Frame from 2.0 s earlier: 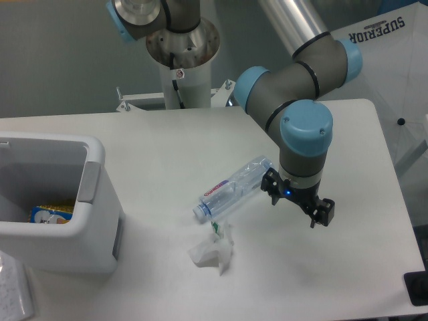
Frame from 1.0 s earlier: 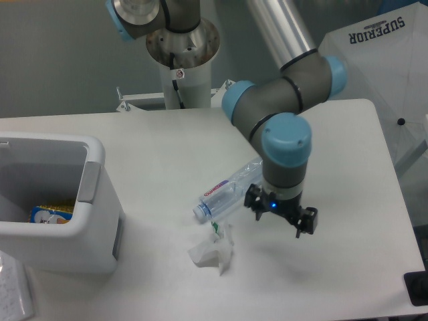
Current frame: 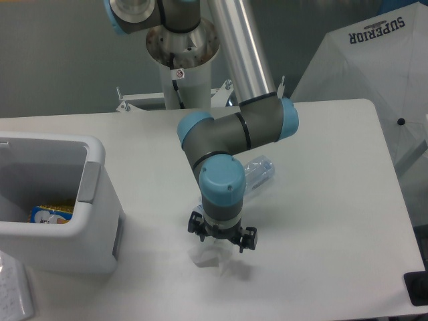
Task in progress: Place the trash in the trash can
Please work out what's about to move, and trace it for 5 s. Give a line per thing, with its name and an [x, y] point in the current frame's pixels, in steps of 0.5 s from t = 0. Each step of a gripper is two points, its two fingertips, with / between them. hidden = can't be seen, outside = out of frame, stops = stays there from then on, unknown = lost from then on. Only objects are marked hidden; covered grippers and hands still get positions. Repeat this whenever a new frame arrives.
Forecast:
crumpled white wrapper: [214, 250] [216, 252] [219, 255] [219, 256] [179, 243] [101, 217] [53, 205] [55, 207] hidden hidden hidden
gripper: [244, 244]/[209, 235] [230, 253]/[219, 250] [226, 252]/[226, 252] [227, 252]/[227, 252] [187, 240]/[187, 240] [117, 209]/[117, 209] [44, 199]/[38, 195] [62, 198]/[14, 169] [144, 210]/[89, 188] [251, 247]/[201, 234] [248, 249]/[205, 236]

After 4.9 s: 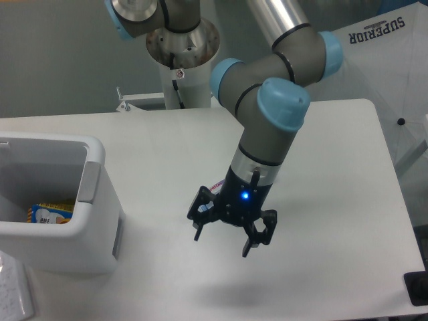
clear plastic bottle: [235, 189] [235, 189] [235, 189] [235, 189] [235, 189] [237, 188] [240, 192] [241, 207] [193, 213] [145, 219] [86, 188]
gripper: [249, 252]/[206, 239] [239, 218]/[206, 197] [225, 213]/[197, 191] [223, 212]/[197, 189] [224, 211]/[199, 189] [224, 211]/[205, 195] [224, 213]/[211, 202] [228, 231]/[212, 221] [217, 256]/[194, 247] [161, 241]/[133, 224] [81, 187]/[55, 160]

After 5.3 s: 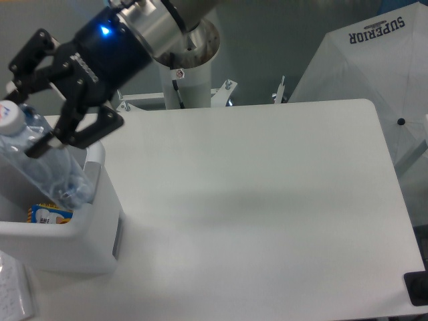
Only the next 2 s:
clear plastic bottle: [45, 160] [31, 167] [20, 172] hidden hidden
gripper: [40, 157]/[18, 129] [8, 154]/outside [15, 174]/outside [102, 199]/[63, 155] [258, 213]/[209, 189]

